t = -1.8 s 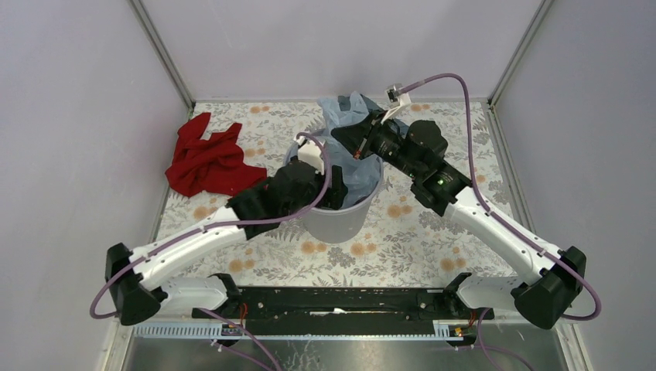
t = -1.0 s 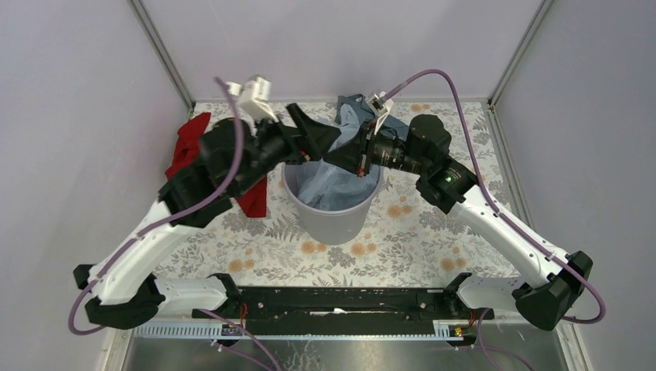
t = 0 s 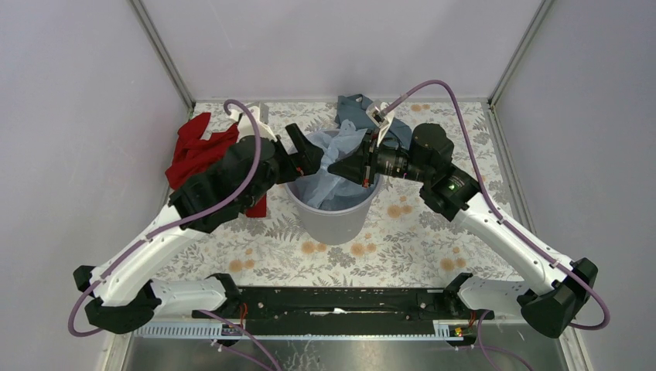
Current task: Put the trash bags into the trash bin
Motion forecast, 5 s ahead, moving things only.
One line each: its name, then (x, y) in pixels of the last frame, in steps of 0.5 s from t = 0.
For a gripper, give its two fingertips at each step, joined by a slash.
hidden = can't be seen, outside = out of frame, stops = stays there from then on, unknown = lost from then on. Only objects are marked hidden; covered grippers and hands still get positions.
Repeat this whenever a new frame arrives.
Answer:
light blue trash bag: (335, 168) (334, 169) (332, 167) (334, 167) (332, 169) (332, 173) (336, 176) (325, 174) (322, 170) stops
robot's left gripper: (289, 159)/(321, 150) (301, 154)/(304, 153) (301, 158)/(301, 158) (316, 161)/(316, 161) (308, 164)/(308, 164) (278, 170)/(278, 170) (260, 178)/(260, 178) (270, 180)/(270, 180) stops
robot's right gripper: (328, 168)/(328, 168) (330, 176)/(333, 170) (334, 170)/(350, 164) (316, 163)/(324, 163) (314, 157)/(314, 157) (390, 168)/(390, 168) (421, 173)/(431, 172) (358, 209)/(379, 188) (319, 210)/(345, 183) (326, 201)/(353, 172) (326, 205)/(348, 171)

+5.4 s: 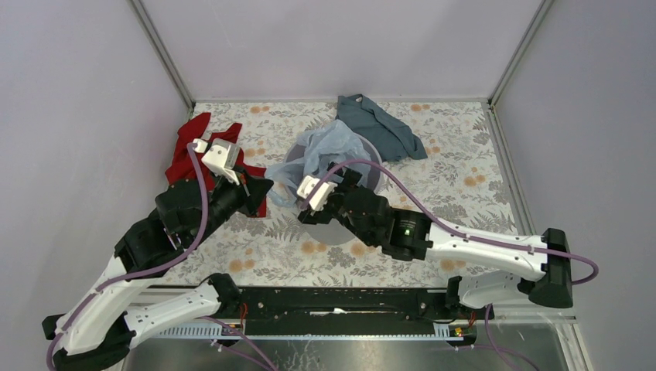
robot's left gripper: (273, 180)/(273, 180) (265, 180)/(272, 181) (260, 195)/(285, 187) (287, 189)/(288, 188) (273, 200)/(273, 200) (278, 201)/(278, 201) (278, 202)/(278, 202) (275, 204)/(275, 204) (274, 201)/(274, 201) (270, 201)/(270, 201) (259, 196)/(259, 196)
robot's right gripper: (310, 194)/(328, 164) (318, 175)/(318, 175) (310, 184)/(310, 184) (299, 205)/(304, 196) (308, 180)/(330, 159) (289, 198)/(300, 165) (297, 183)/(303, 158) (296, 160)/(301, 149) (356, 152)/(356, 152) (416, 174)/(416, 174) (431, 178)/(432, 178)

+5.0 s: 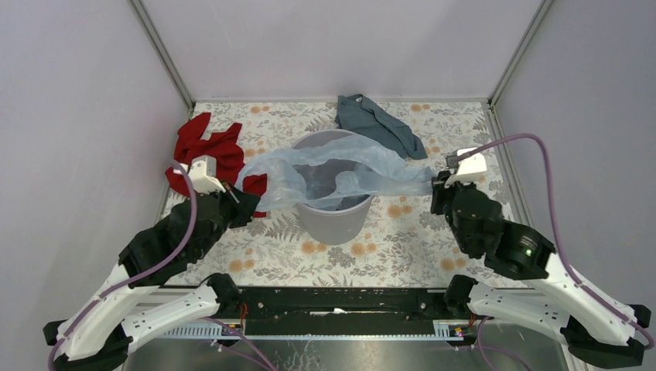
light blue trash bag: (332, 174) (332, 181) (333, 181) (332, 185) (327, 185) (323, 185) (328, 180) (333, 175) stops
robot's left gripper: (258, 196)/(258, 196) (271, 217)/(271, 217) (266, 207)/(279, 205) (240, 200)/(269, 198) (260, 184)/(292, 186) (265, 182)/(272, 182) (269, 163)/(270, 163) (269, 150)/(269, 150) (272, 138)/(273, 137) (279, 165)/(279, 165) (282, 159)/(282, 159)
robot's right gripper: (432, 177)/(433, 177) (420, 203)/(425, 203) (387, 198)/(414, 190) (386, 202)/(415, 181) (356, 192)/(386, 168) (363, 172)/(383, 158) (379, 140)/(382, 139) (377, 130)/(378, 130) (376, 126)/(377, 125) (372, 136)/(375, 136) (392, 133)/(423, 126)

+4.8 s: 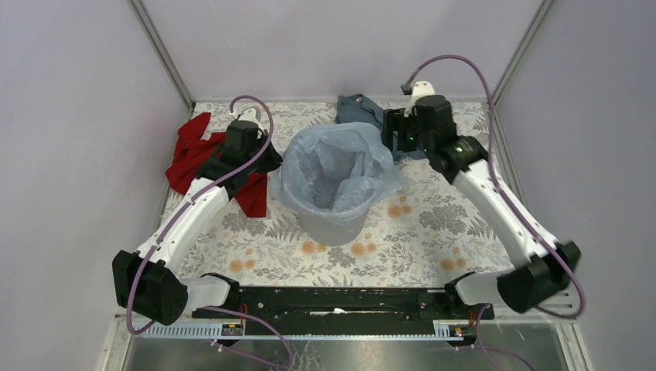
light blue trash bag: (335, 172) (337, 173) (337, 174) (336, 176) (335, 177) (335, 179) (334, 180) (334, 182) stops
robot's left gripper: (281, 159)/(281, 159) (282, 159)/(282, 159) (283, 159)/(283, 159) (283, 158)/(283, 158) (283, 180)/(283, 180) (252, 182)/(273, 175) (272, 207)/(290, 198) (290, 221)/(290, 221) (289, 234)/(289, 234) stops
robot's right gripper: (382, 137)/(408, 133) (368, 136)/(392, 126) (374, 129)/(374, 129) (376, 128)/(376, 128) (374, 145)/(374, 145) (391, 148)/(421, 146) (383, 180)/(407, 180) (382, 209)/(387, 210) (378, 218)/(381, 218) (394, 177)/(422, 182) (317, 160)/(338, 151)

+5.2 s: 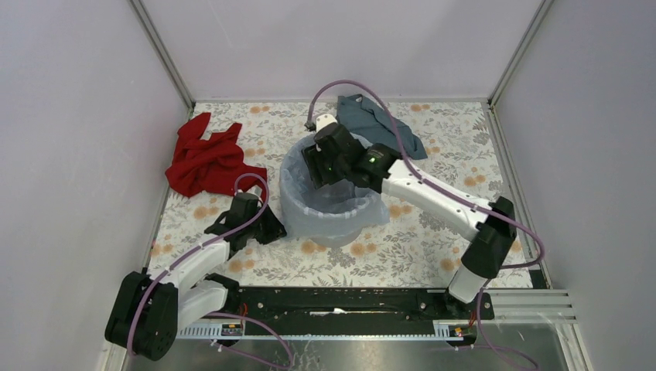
robot's right gripper: (313, 176)/(331, 168) (318, 160)/(346, 151) (318, 197)/(344, 183) (322, 213)/(340, 203) (320, 212)/(343, 200) (319, 183)/(346, 170) (325, 187)/(351, 173) (326, 207)/(346, 196) (315, 207)/(340, 194) (310, 192)/(336, 177) (310, 202)/(331, 189)

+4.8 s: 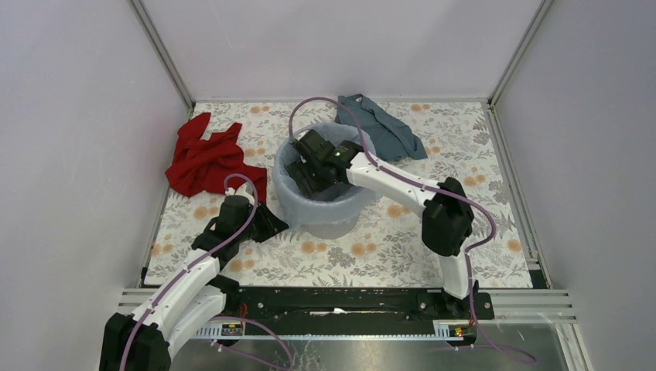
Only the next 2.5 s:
robot's left gripper: (283, 227)/(287, 225) (284, 227)/(288, 225) (277, 232)/(290, 224) (264, 224)/(282, 212) (241, 207)/(262, 193) (233, 195)/(258, 184)
robot's right gripper: (305, 195)/(328, 181) (314, 209)/(333, 197) (308, 187)/(335, 173) (326, 170)/(355, 155) (319, 170)/(346, 154) (307, 158)/(334, 144)

